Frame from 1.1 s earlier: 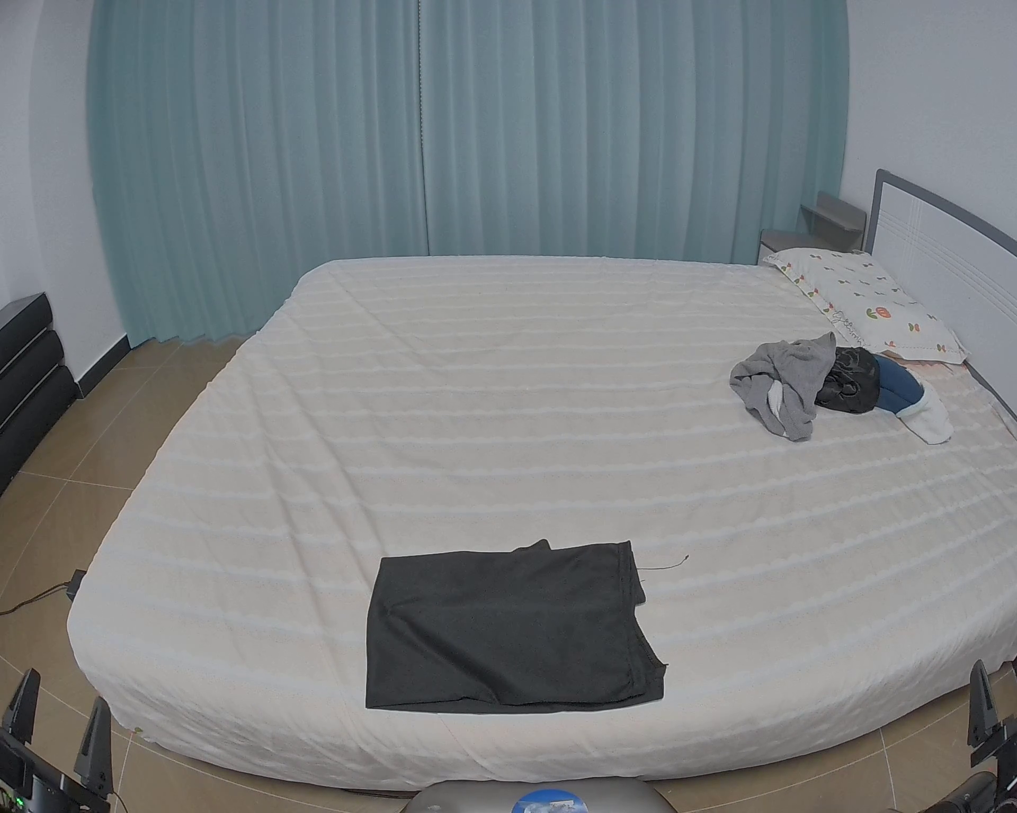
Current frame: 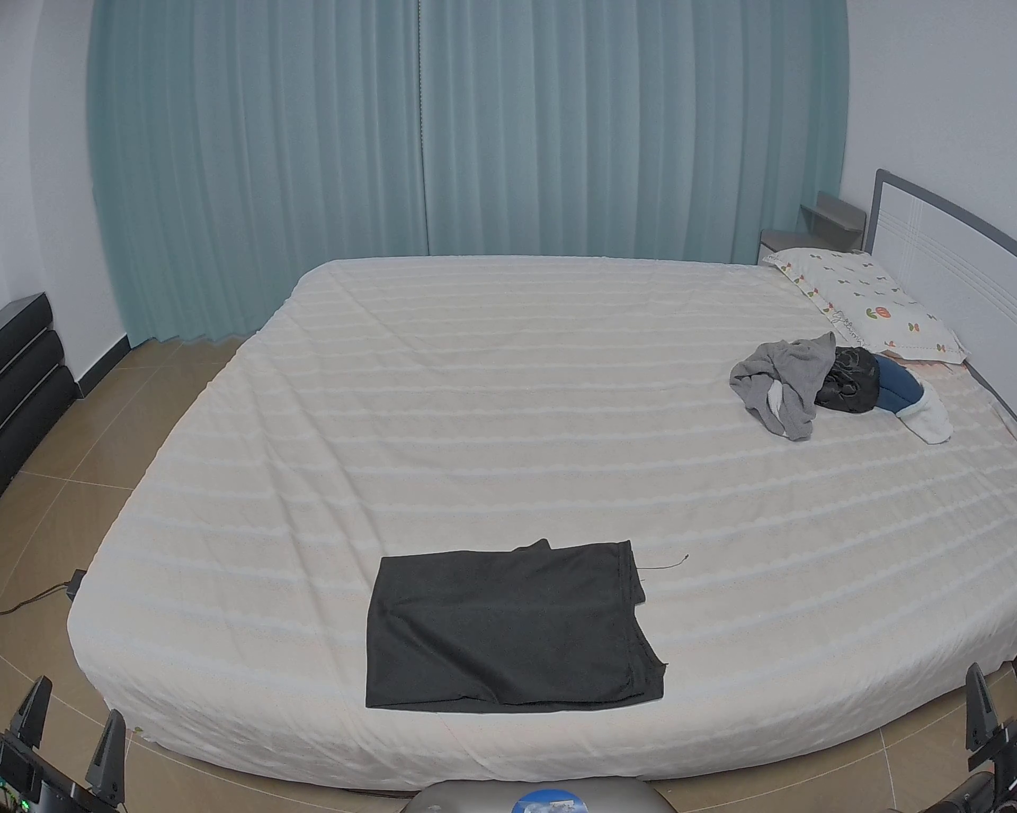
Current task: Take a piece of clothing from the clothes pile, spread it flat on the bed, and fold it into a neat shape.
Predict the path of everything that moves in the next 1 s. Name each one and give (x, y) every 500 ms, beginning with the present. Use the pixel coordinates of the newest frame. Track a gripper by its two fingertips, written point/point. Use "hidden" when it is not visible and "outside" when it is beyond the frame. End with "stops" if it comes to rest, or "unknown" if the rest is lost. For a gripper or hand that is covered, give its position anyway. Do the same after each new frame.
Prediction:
robot's right gripper: (980, 658)/outside (958, 680)/(1011, 648) (958, 680)/(1011, 647)

